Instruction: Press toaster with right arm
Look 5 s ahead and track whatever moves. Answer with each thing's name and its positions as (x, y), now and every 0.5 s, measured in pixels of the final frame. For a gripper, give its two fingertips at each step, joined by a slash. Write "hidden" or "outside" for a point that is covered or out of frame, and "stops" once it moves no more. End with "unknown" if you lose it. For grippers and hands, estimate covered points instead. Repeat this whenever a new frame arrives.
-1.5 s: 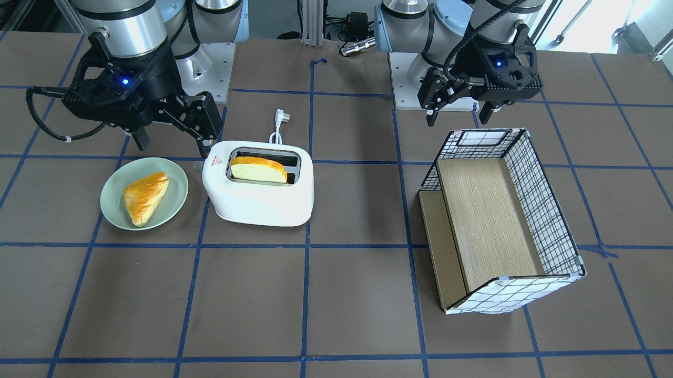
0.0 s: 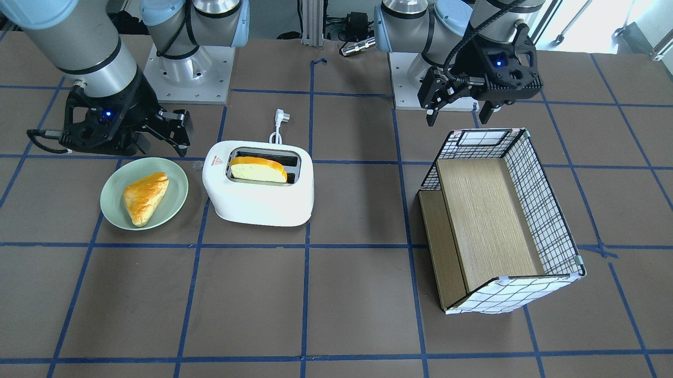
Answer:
left gripper: (146, 150)/(183, 155) (166, 153)/(188, 156) (185, 156)/(193, 156) (195, 163)/(197, 161) (197, 167)/(199, 165) (198, 169)/(200, 167) (200, 172)/(201, 169) (200, 174)/(201, 170) (200, 175)/(202, 172) (201, 176)/(202, 173) (179, 175)/(182, 173)

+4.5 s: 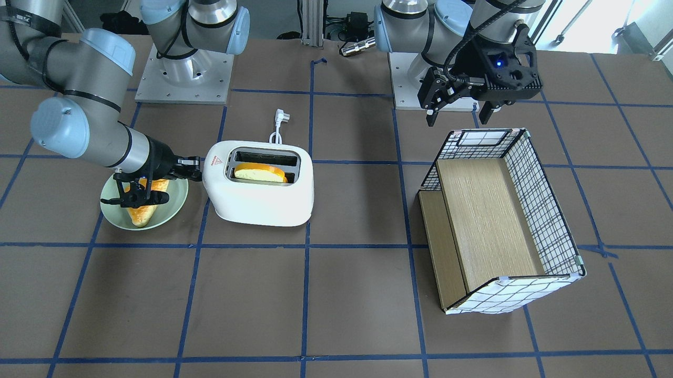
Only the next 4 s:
left gripper: (201, 176)/(202, 173) (179, 175)/(182, 173) (156, 167)/(161, 165) (132, 153)/(137, 152) (112, 147)/(146, 153) (101, 145)/(158, 155) (104, 146)/(163, 155) stops

